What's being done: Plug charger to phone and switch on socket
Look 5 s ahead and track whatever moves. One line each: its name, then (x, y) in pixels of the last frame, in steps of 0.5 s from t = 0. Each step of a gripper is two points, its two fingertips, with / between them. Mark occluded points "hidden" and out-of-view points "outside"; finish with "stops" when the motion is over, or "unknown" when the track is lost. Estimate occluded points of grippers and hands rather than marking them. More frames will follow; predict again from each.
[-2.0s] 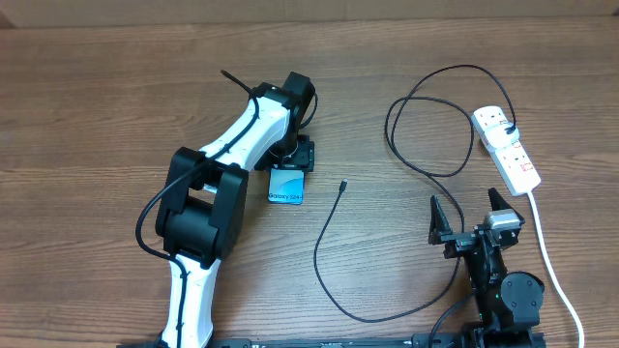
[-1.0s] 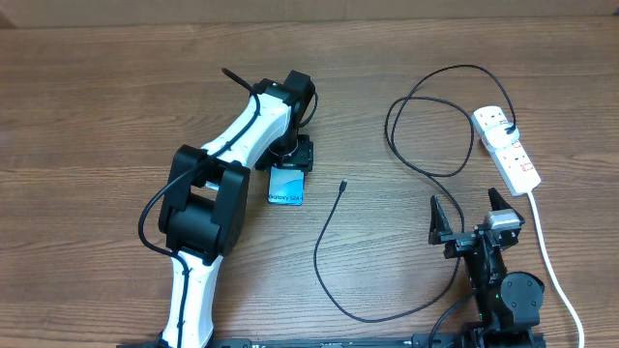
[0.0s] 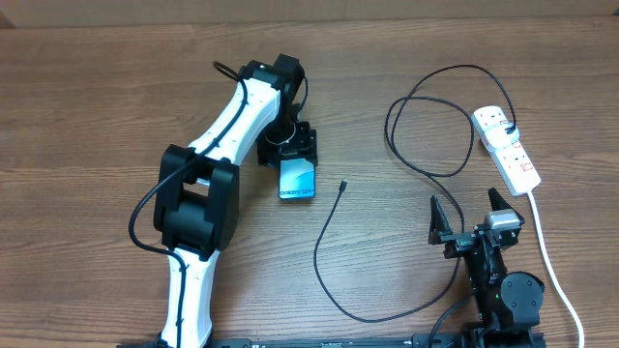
blue-screen smartphone: (296, 163) (313, 151) (317, 120) (318, 110) stops
robot's left gripper: (282, 167)/(313, 163) (302, 160)/(326, 143) (314, 132)/(323, 104) (317, 124)/(320, 93) stops
robot's right gripper: (437, 197)/(489, 190) (437, 197)/(489, 190) (437, 197)/(489, 190) (437, 197)/(489, 190) (437, 197)/(489, 190) (437, 197)/(489, 190) (437, 197)/(489, 190) (437, 197)/(489, 190) (437, 197)/(489, 190) (429, 200)/(481, 189) (379, 263)/(406, 216)

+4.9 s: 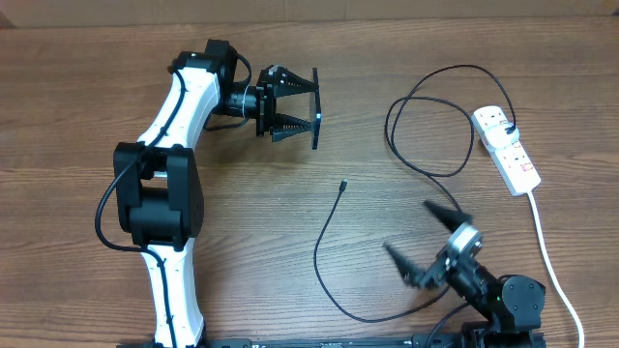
robot's right gripper: (385, 245)/(420, 205) (382, 291)/(399, 232) (390, 288)/(408, 228) (401, 285)/(430, 222) (437, 260)/(484, 199) (441, 150)/(484, 128) (424, 157)/(454, 148) (500, 154)/(550, 188) (484, 158)/(532, 191) (474, 156)/(520, 189) (428, 136)/(469, 156)

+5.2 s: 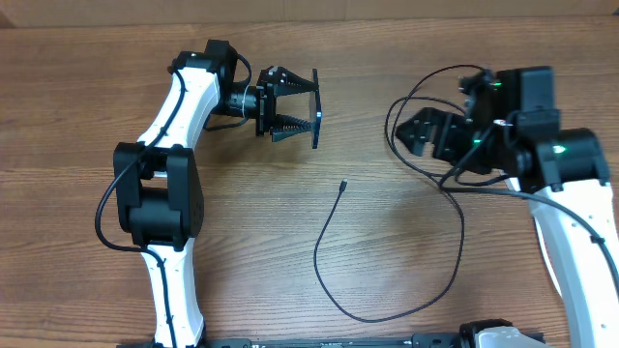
robot's right gripper: (397, 133)/(439, 146) (336, 148)/(386, 145) (307, 127)/(359, 128) (306, 118)/(346, 125) (303, 117)/(334, 121) (308, 115)/(332, 117) (312, 115)/(329, 116) (316, 116)/(326, 117) (317, 116)/(323, 116) stops

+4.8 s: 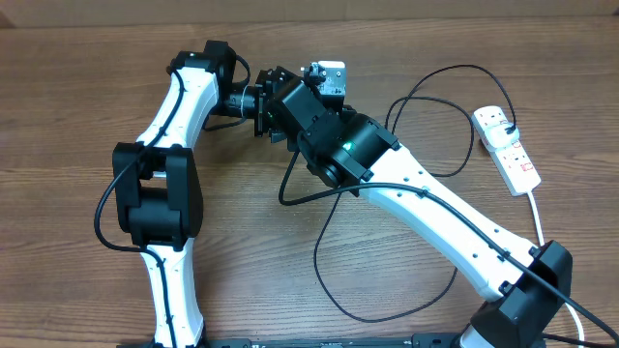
blue-screen smartphone: hidden hidden hidden (362, 86) (345, 92) (332, 100) (324, 103) (314, 105) stops
robot's left gripper: (313, 124)/(316, 89) (313, 126)/(315, 80) (311, 129)/(317, 87) (313, 122)/(315, 83) (313, 123)/(315, 82) (313, 119)/(315, 86) (313, 117)/(315, 87) (314, 115)/(315, 90) (314, 111)/(315, 94) (314, 109)/(315, 96) (314, 105)/(314, 100)
robot's right gripper: (320, 116)/(320, 116) (326, 116)/(326, 116) (380, 92)/(380, 92) (373, 95)/(373, 95) (356, 100)/(356, 100) (344, 107)/(344, 107) (332, 110)/(332, 110) (325, 110)/(325, 110) (322, 112)/(322, 112) stops

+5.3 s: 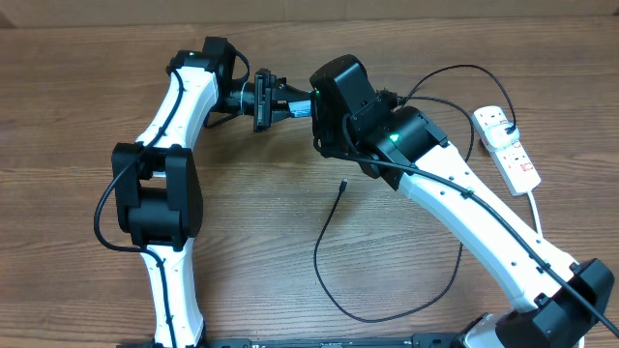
blue-screen smartphone: (310, 104) (313, 102) (314, 102) (314, 103) (313, 104) (314, 104) (315, 105) (315, 103) (295, 98) (245, 97) (195, 97)
robot's left gripper: (314, 106)/(314, 99) (314, 107)/(314, 98) (314, 106)/(314, 98) (314, 105)/(314, 99) (314, 106)/(314, 99) (314, 102)/(314, 102) (314, 101)/(314, 101) (313, 105)/(313, 105) (312, 76)/(312, 76) (224, 70)/(224, 70) (184, 82)/(185, 82)
robot's right gripper: (319, 110)/(319, 110) (323, 108)/(323, 108) (324, 108)/(324, 108) (325, 110)/(325, 110) (324, 110)/(324, 111) (323, 108)/(323, 112) (320, 81)/(330, 130) (398, 73)/(422, 119) (440, 105)/(475, 144) (432, 116)/(472, 150) (363, 167)/(402, 183)

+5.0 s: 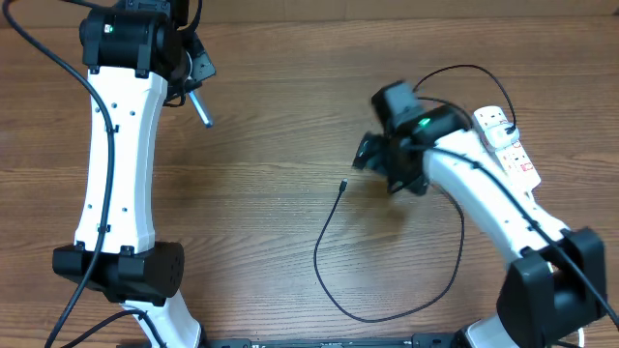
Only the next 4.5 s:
robot's right gripper: (363, 167)/(402, 183) (348, 184)/(382, 194) (338, 170)/(371, 184) (336, 184)/(364, 196) (342, 192)/(361, 200) (338, 194)/(351, 199) (342, 194)/(350, 197) stops

